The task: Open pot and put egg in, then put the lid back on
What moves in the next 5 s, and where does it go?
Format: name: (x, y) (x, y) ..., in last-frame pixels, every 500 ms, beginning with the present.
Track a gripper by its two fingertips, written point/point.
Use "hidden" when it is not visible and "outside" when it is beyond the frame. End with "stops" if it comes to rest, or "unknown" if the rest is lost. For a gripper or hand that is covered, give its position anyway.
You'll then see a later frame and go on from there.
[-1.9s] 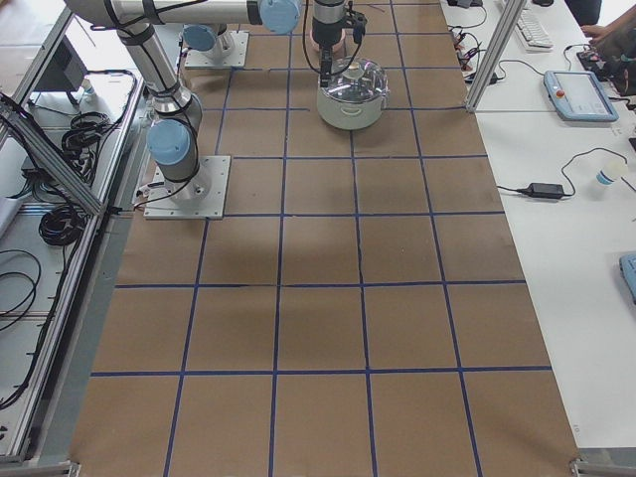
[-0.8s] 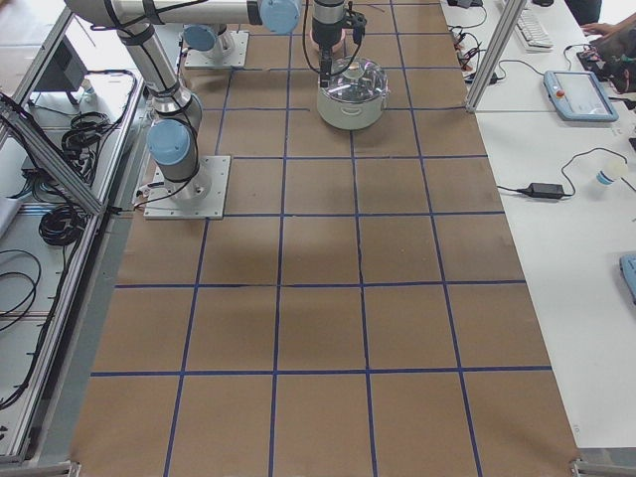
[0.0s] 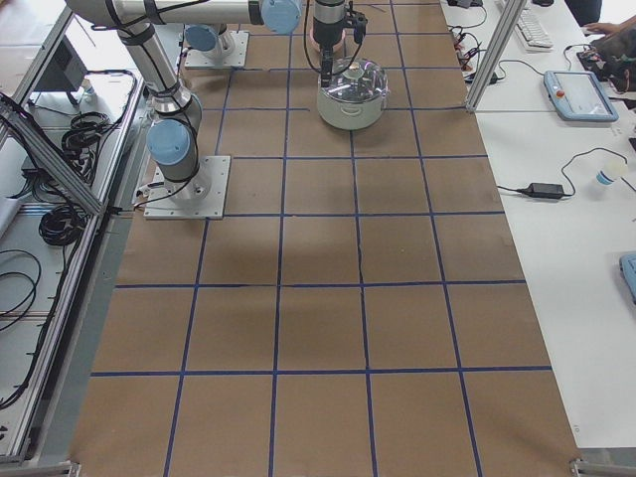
glass pot lid: (353, 80) (353, 80) (353, 80) (353, 80) (353, 80) (353, 80) (353, 79) (353, 76) (354, 70) (345, 74) (338, 81)
robot's right gripper: (325, 67)/(326, 88) (341, 65)/(343, 85) (358, 55)/(361, 74) (364, 56)/(365, 74) (364, 58)/(363, 76) (358, 61)/(356, 78) (356, 65)/(355, 79) (356, 68)/(355, 77) (357, 57)/(356, 67) (352, 57)/(351, 67) (341, 65)/(342, 74)

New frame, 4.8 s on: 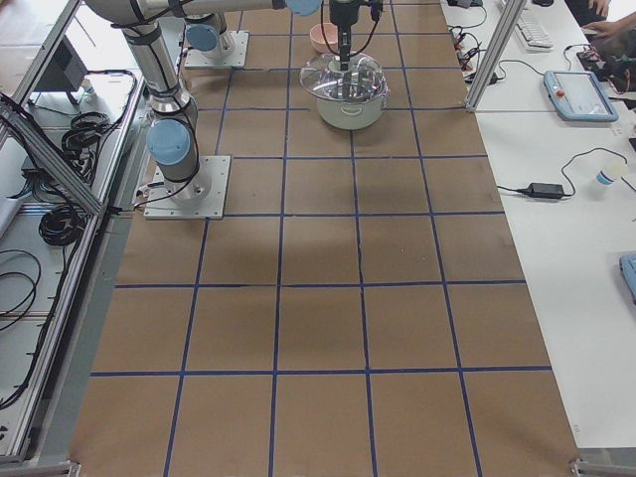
glass pot lid: (339, 77) (337, 88) (335, 93) (333, 95) stops
robot's left gripper: outside outside outside outside (331, 1)/(330, 12) (323, 19)/(320, 30) (320, 26)/(316, 37) (323, 29)/(319, 40) (323, 35)/(320, 46) stops
robot's right gripper: (344, 62)/(345, 71) (341, 71)/(342, 81) (341, 81)/(344, 91) (337, 79)/(339, 89) stops

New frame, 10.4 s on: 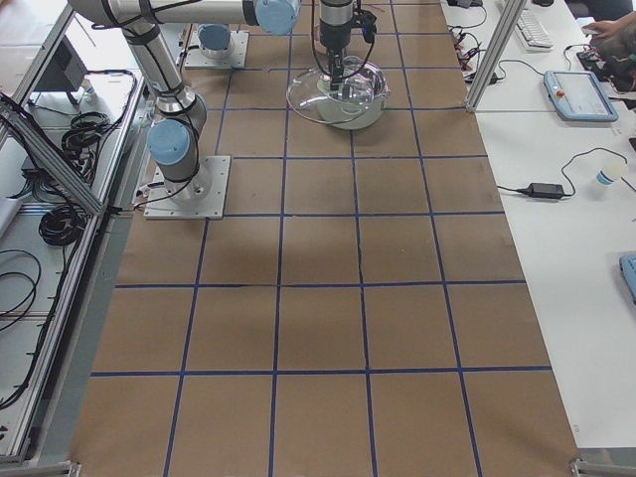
glass pot lid: (331, 96) (331, 96) (331, 97) (333, 103) (334, 106) (336, 101) (337, 96) (341, 89) (345, 81) (349, 75) (352, 77)
brown egg: hidden hidden hidden hidden (360, 78) (358, 86) (357, 95) hidden hidden hidden hidden
robot's left gripper: (324, 44)/(322, 49) (328, 33)/(326, 38) (336, 25)/(335, 32) (346, 52)/(346, 59) (355, 78)/(354, 85) (354, 52)/(353, 67) (333, 4)/(333, 17) outside stops
robot's right gripper: (333, 80)/(335, 91) (333, 80)/(335, 91) (333, 80)/(335, 91) (335, 82)/(337, 93) (338, 94)/(339, 106) (338, 102)/(338, 114) (339, 88)/(339, 100) (348, 62)/(348, 73) (352, 58)/(351, 68) (351, 63)/(350, 73) (354, 67)/(354, 76)

